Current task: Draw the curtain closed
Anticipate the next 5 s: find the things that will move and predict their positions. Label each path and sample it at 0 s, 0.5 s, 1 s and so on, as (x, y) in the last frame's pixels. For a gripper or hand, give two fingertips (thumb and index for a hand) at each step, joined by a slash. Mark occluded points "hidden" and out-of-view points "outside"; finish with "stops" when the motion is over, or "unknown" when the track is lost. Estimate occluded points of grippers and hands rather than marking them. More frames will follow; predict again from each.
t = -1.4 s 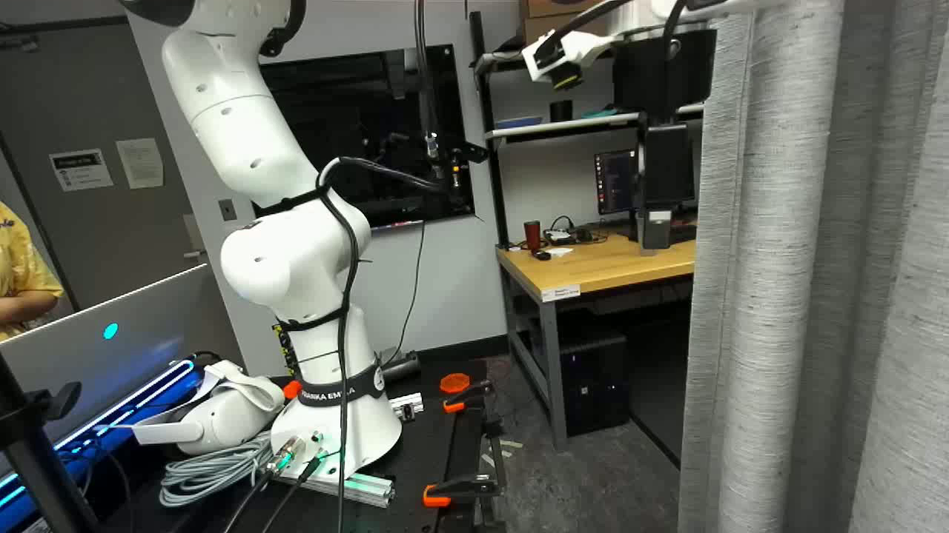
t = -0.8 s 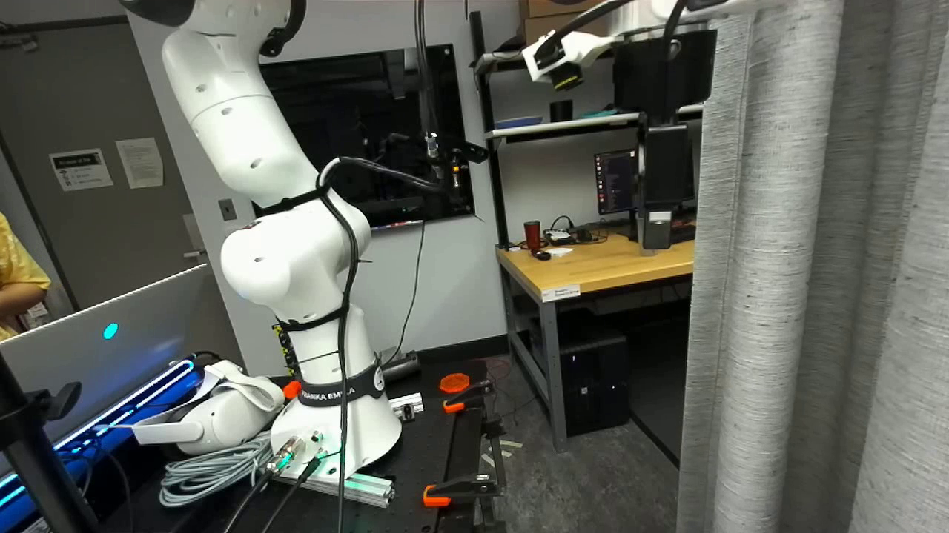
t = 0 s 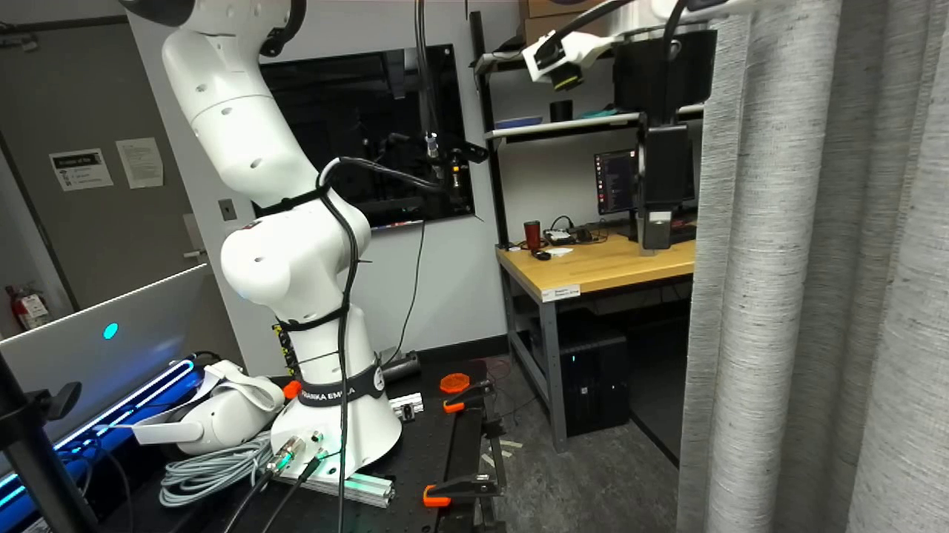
grey fabric curtain: (820, 269) (821, 269) (822, 269) (823, 269) (823, 269) (823, 269) (825, 269) (829, 269) (829, 269) (838, 269) (840, 269)
gripper: (656, 247)/(649, 219) (656, 246)/(649, 219) (661, 233)/(652, 205) (712, 170)/(692, 151) (762, 56)/(728, 60) outside outside outside outside outside outside

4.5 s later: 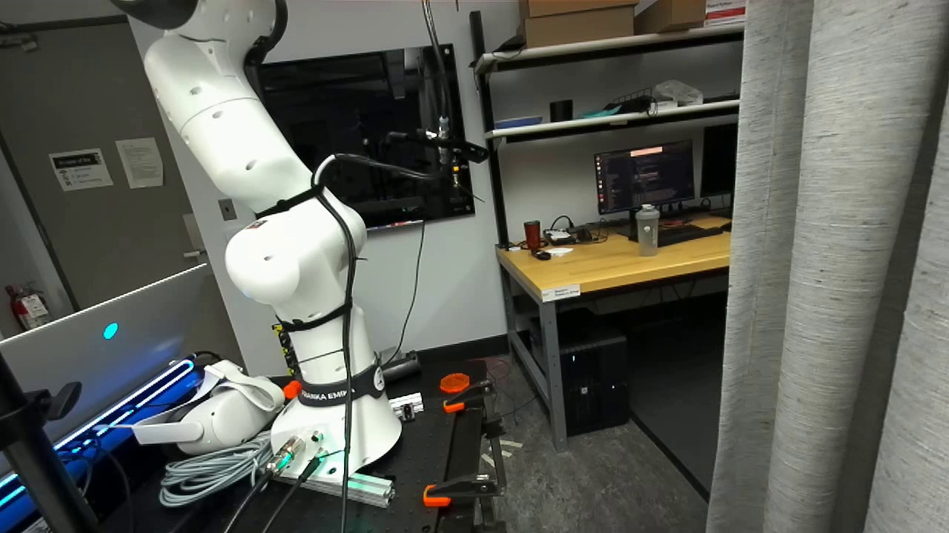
grey fabric curtain: (838, 269) (840, 269) (822, 268) (786, 266) (763, 266) (754, 266) stops
human hand: outside outside outside (18, 151)/(59, 151) (42, 163)/(86, 160) (85, 179)/(131, 174) (126, 183)/(168, 179) (113, 184)/(156, 181) (91, 185)/(136, 182) (85, 187)/(128, 181) outside
gripper: outside outside outside outside (588, 3)/(588, 3) (584, 3)/(583, 4) (566, 7)/(565, 7) (551, 9)/(550, 9) stops

